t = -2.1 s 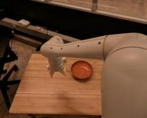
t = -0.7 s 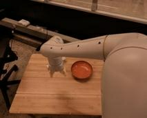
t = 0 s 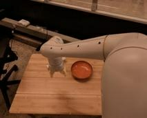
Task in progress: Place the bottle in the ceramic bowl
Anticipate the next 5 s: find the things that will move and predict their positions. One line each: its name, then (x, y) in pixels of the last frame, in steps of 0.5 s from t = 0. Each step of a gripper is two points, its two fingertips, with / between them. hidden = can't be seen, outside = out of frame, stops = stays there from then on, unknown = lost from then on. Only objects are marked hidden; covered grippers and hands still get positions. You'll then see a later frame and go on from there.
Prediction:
robot's right gripper: (52, 77)/(66, 76) (54, 75)/(68, 74) (56, 71)/(71, 71) (58, 68)/(72, 67) (60, 64)/(73, 63) (58, 61)/(70, 61) (55, 60)/(66, 60) (54, 59)/(65, 59) (54, 58)/(64, 59) (54, 59)/(64, 60) (54, 60)/(64, 61)

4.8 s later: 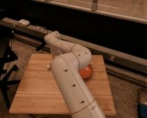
small clear bottle with white cap: (57, 62) (57, 63) (58, 64) (57, 63) (55, 59) (65, 62) (76, 65) (80, 67) (83, 69) (83, 70) (84, 70)
robot's right gripper: (54, 60)/(64, 61) (54, 62)/(64, 63) (56, 63)/(64, 64) (58, 62)/(59, 62) (56, 59)/(57, 59) (66, 60)/(67, 60) (76, 63)/(77, 63) (81, 65)/(82, 65) (83, 67)/(84, 67) (84, 69)/(85, 69) (81, 69)/(88, 69)

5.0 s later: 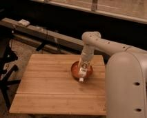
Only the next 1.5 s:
robot's right gripper: (81, 69)/(88, 69) (77, 68)/(91, 69) stops

